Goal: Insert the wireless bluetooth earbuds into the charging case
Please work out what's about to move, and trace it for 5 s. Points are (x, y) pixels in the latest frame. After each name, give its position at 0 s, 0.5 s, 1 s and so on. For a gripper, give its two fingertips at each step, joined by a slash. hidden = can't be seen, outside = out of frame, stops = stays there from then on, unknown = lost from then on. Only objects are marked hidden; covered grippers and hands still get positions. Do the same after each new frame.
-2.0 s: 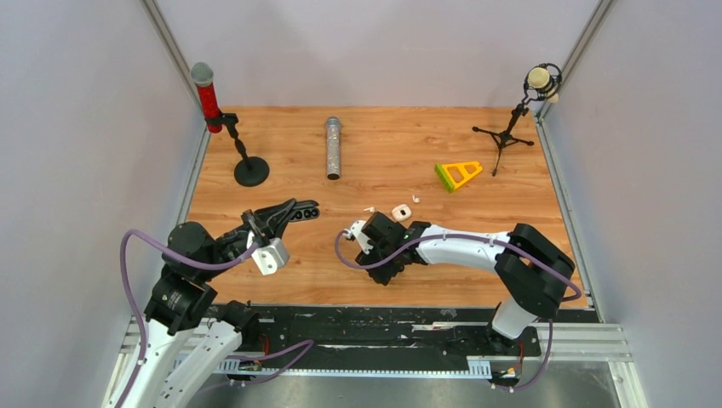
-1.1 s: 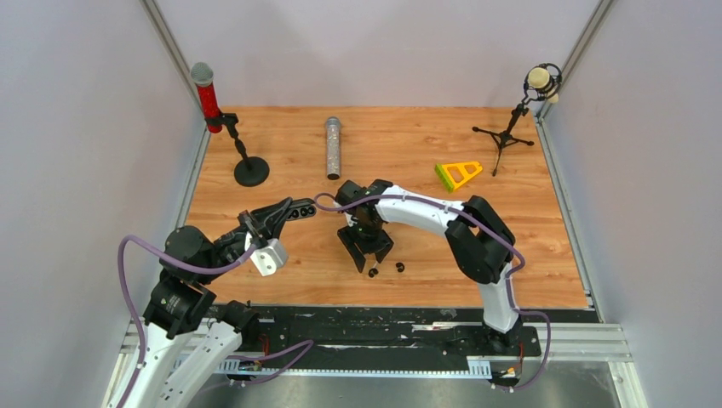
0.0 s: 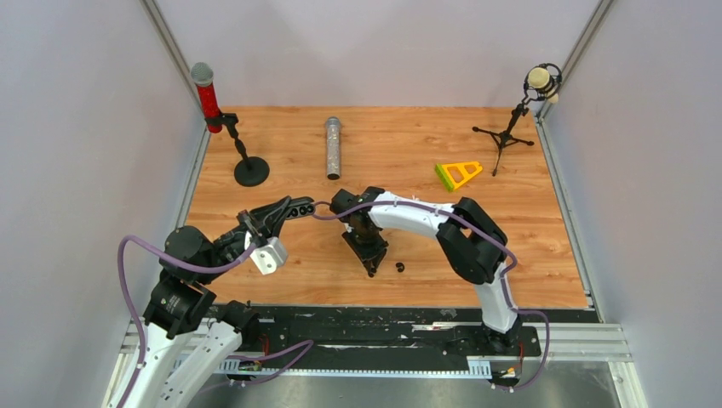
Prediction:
black charging case: (299, 207) (297, 199) (296, 190) (296, 183) (296, 181) (298, 183) (309, 200) (320, 215) (322, 221) stops
robot's left gripper: (294, 202)/(294, 202) (292, 194)/(292, 194) (293, 189)/(293, 189) (292, 175)/(292, 175) (290, 174)/(290, 174) (289, 175)/(289, 175) (303, 194)/(303, 194) (315, 207)/(315, 207) (320, 223)/(320, 223) (315, 216)/(315, 216) (313, 215)/(313, 215)
robot's right gripper: (369, 270)/(375, 266) (348, 200)/(351, 199) (318, 167)/(321, 164) (296, 176)/(300, 173) (290, 179)/(293, 176) (304, 183)/(308, 179) (356, 211)/(358, 208) (361, 208)/(363, 206) (351, 207)/(352, 205) (380, 235)/(382, 234) (376, 253)/(384, 252)

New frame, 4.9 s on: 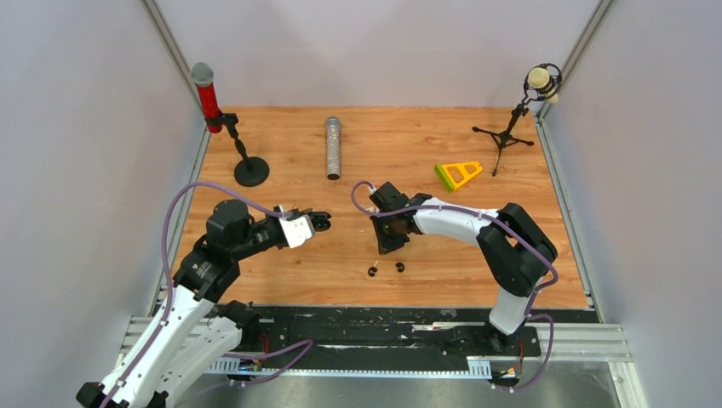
black charging case: (318, 221) (316, 220) (311, 220) (308, 215) (306, 210) stops
robot's left gripper: (313, 215)/(313, 215) (312, 214)/(312, 214) (308, 212)/(308, 212) (301, 210)/(301, 210) (300, 205)/(300, 205) stops
robot's right gripper: (380, 253)/(383, 252) (364, 257)/(377, 248) (351, 259)/(358, 254) (364, 267)/(374, 262) (373, 267)/(381, 261) (377, 275)/(383, 267) (372, 275)/(376, 268) (373, 282)/(375, 278) (372, 297)/(381, 289) (383, 284)/(386, 282) (379, 286)/(381, 285)

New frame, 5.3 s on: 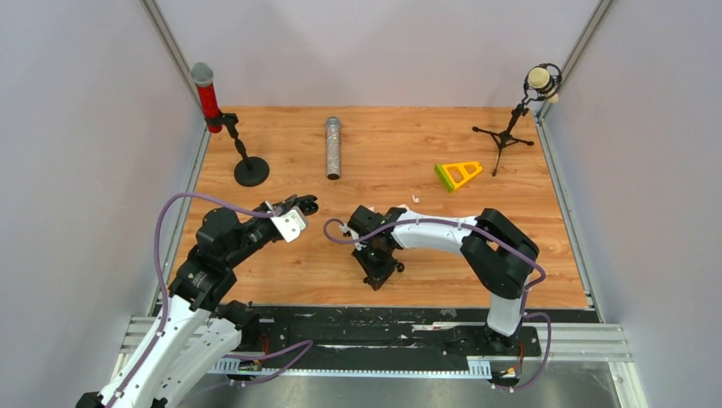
robot's right gripper: (375, 288)/(376, 287) (360, 288)/(363, 286) (356, 281)/(364, 275) (362, 273)/(369, 271) (353, 278)/(358, 276) (354, 280)/(357, 278) (357, 280)/(362, 277) (359, 279)/(364, 276) (361, 279)/(366, 276) (364, 277)/(365, 277) (364, 250)/(365, 249)

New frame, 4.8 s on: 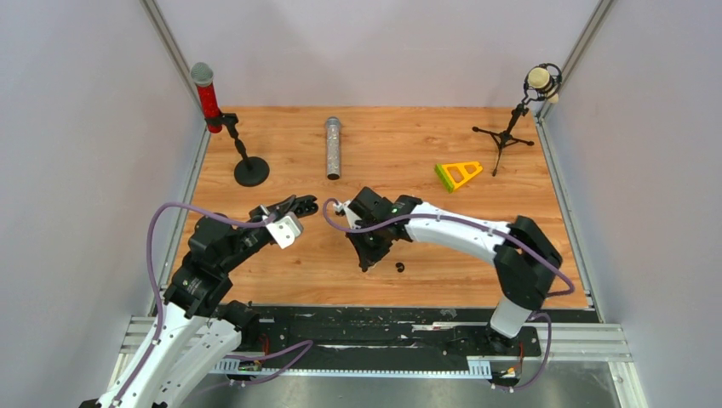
black charging case: (303, 206) (310, 217) (316, 229) hidden hidden hidden hidden hidden hidden hidden hidden
robot's left gripper: (298, 201)/(298, 201) (304, 205)/(304, 205) (312, 221)/(312, 221) stops
robot's right gripper: (364, 267)/(365, 266) (354, 221)/(354, 220) (317, 216)/(317, 214) (318, 225)/(318, 223) (316, 233)/(316, 231) (316, 233)/(316, 232) (314, 231)/(314, 230) (315, 230)/(314, 229) (312, 232)/(312, 230) stops

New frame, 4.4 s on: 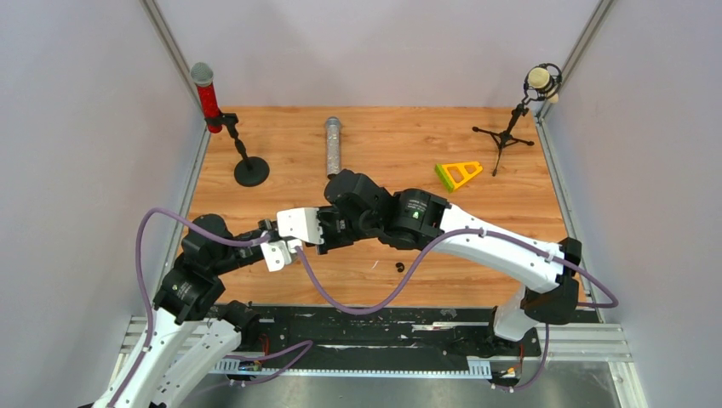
black earbud: hidden hidden hidden hidden (351, 219) (356, 214) (379, 202) (362, 201) (351, 232) (375, 230) (400, 224)
black charging case: hidden hidden hidden hidden (322, 227) (325, 241) (337, 233) (342, 203) (332, 193) stops
robot's left gripper: (313, 222)/(313, 222) (313, 224)/(313, 224) (314, 223)/(314, 223) (316, 221)/(316, 221) (316, 218)/(316, 218) (323, 235)/(323, 235) (335, 227)/(335, 227) (338, 195)/(338, 195) (327, 185)/(327, 185) (326, 190)/(326, 190) (324, 192)/(324, 192)
robot's right gripper: (314, 234)/(314, 233) (314, 236)/(314, 235) (312, 236)/(312, 234) (326, 247)/(326, 246) (355, 223)/(355, 221) (354, 215)/(355, 214) (382, 207)/(382, 206) (358, 203)/(359, 202) (353, 232)/(353, 232) (360, 256)/(360, 256) (421, 211)/(422, 211)

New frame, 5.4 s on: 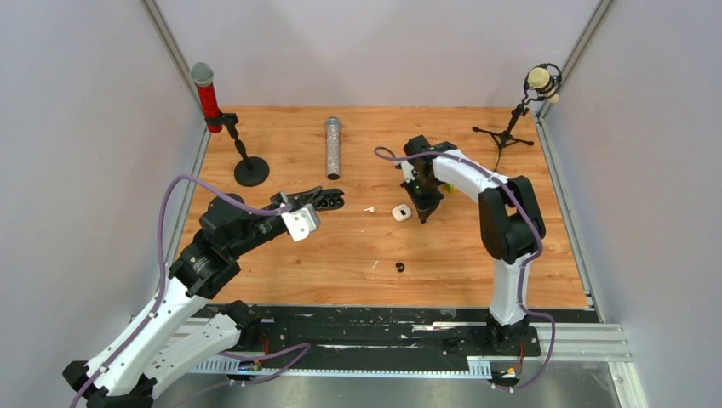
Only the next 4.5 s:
black earbud: (423, 220) (407, 221) (391, 223) stops
robot's right gripper: (423, 219)/(424, 218) (408, 225)/(408, 224) (390, 221)/(390, 220) (393, 222)/(394, 222) (392, 224)/(397, 220) (390, 221)/(396, 217) (381, 197)/(398, 183) (347, 216)/(355, 179) (337, 213)/(341, 183) (334, 211)/(334, 201)

